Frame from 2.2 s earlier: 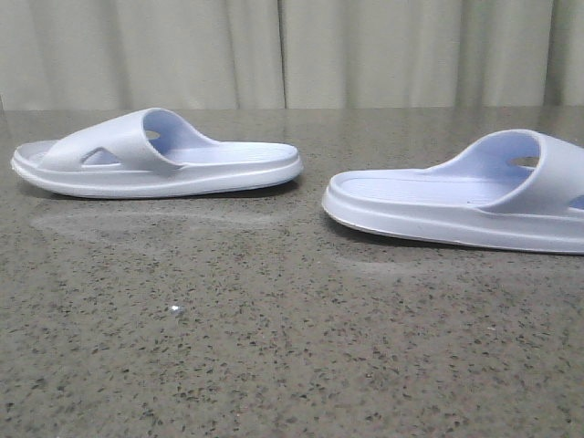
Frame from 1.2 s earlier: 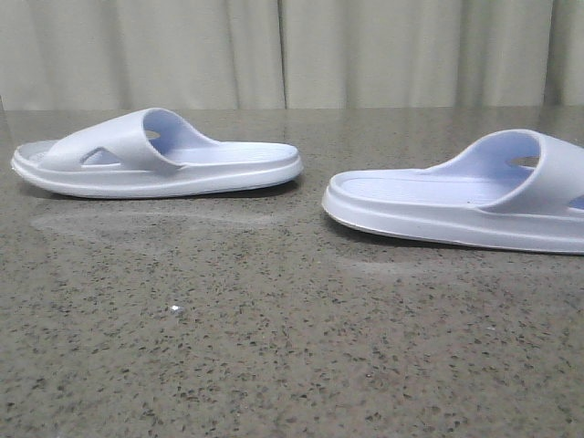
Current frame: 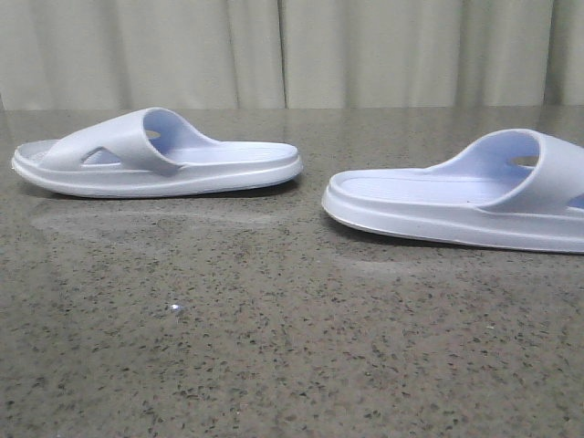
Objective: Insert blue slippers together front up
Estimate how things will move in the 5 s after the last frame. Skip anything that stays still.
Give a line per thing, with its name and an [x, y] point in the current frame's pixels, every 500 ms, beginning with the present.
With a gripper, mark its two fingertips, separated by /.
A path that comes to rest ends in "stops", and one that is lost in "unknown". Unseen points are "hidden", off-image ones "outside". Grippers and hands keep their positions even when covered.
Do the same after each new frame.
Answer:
light blue slipper: [157, 158] [157, 158] [157, 158] [157, 158] [157, 158] [157, 158] [158, 157] [141, 145] [116, 103] [124, 64] [136, 65]
light blue slipper: [491, 197] [491, 197] [491, 197] [489, 197] [485, 195] [481, 194] [478, 193] [467, 170] [452, 80] [413, 25] [360, 37]
left gripper: outside outside outside outside outside outside [59, 134]/[26, 167] [43, 108]/[18, 132] outside outside outside
right gripper: outside outside outside outside outside outside outside outside outside [540, 4]/[566, 23] [500, 23]/[524, 42]

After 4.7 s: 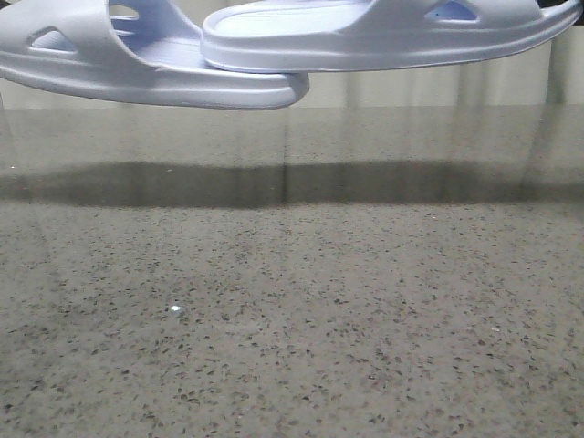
light blue slipper: [135, 53] [136, 73] [138, 93] [141, 114] [155, 135] [168, 156] [173, 164] stops
light blue slipper: [391, 22] [340, 47] [290, 72] [252, 94] [260, 106] [269, 118] stops
left gripper: outside outside outside [46, 41]/[22, 68] [61, 58]/[29, 91] [75, 74]/[37, 114] outside outside outside outside outside
right gripper: [540, 4]/[566, 23] [473, 36]/[497, 55] [407, 69]/[428, 88] [360, 91]/[378, 112] [392, 73]/[407, 100] [425, 56]/[436, 88] outside outside outside outside outside

